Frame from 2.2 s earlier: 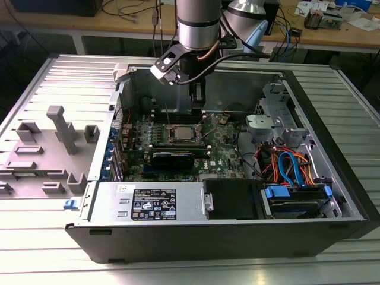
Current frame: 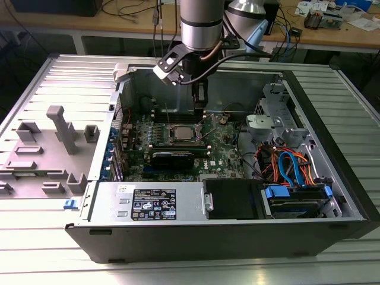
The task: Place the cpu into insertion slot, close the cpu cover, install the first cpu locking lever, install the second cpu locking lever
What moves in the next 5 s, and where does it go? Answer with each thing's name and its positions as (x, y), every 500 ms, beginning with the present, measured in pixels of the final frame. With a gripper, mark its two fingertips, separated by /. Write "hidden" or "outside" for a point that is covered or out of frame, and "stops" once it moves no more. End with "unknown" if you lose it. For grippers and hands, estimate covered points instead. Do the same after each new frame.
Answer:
gripper: (197, 114)/(197, 113) (198, 114)/(198, 113) (198, 114)/(198, 113) (199, 114)/(199, 113) (201, 114)/(201, 113) (203, 114)/(203, 114) (205, 114)/(205, 114) (206, 114)/(206, 114) (206, 114)/(206, 114) (206, 114)/(206, 114) (209, 114)/(209, 114)

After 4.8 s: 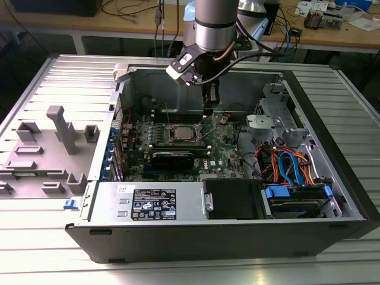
gripper: (206, 114)/(206, 114) (216, 115)/(216, 115) (222, 117)/(222, 117) (222, 121)/(222, 120) (220, 122)/(220, 122) (219, 122)/(219, 122) (218, 122)/(218, 122) stops

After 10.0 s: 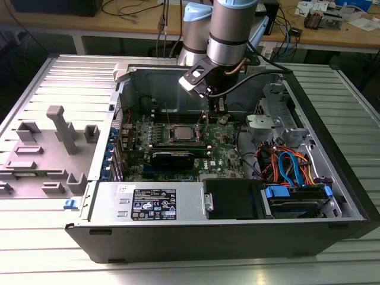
metal CPU socket cover: (202, 125) (202, 124) (201, 124) (200, 124) (196, 126) (193, 128) (189, 130) (185, 132) stops
gripper: (211, 122)/(210, 122) (210, 122)/(210, 122) (209, 122)/(209, 122) (207, 122)/(207, 122) (206, 122)/(206, 122) (204, 122)/(204, 122) (202, 122)/(202, 122) (200, 123)/(200, 122) (200, 123)/(200, 122) (199, 123)/(199, 123) (197, 123)/(197, 123)

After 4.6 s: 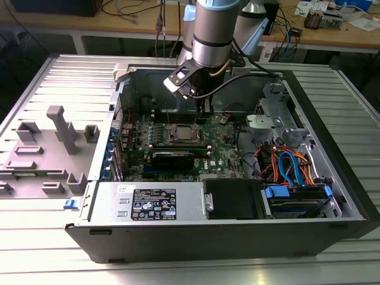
gripper: (199, 123)/(199, 123) (195, 123)/(195, 123) (194, 124)/(194, 124) (189, 125)/(189, 125) (185, 127)/(185, 127) (180, 129)/(180, 128) (176, 130)/(176, 130) (176, 132)/(176, 132) (176, 132)/(176, 132) (176, 131)/(176, 131) (182, 132)/(182, 132)

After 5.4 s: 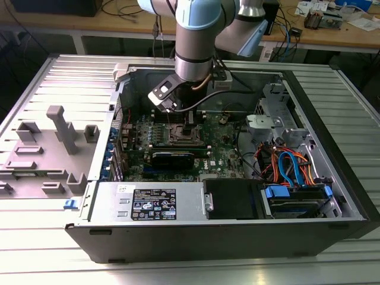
gripper: (185, 132)/(185, 132) (186, 132)/(186, 132) (186, 132)/(186, 132) (186, 132)/(186, 132) (186, 130)/(186, 130) (186, 128)/(186, 128) (186, 128)/(186, 128) (186, 128)/(186, 128) (186, 128)/(186, 128) (186, 127)/(186, 127) (186, 123)/(186, 122)

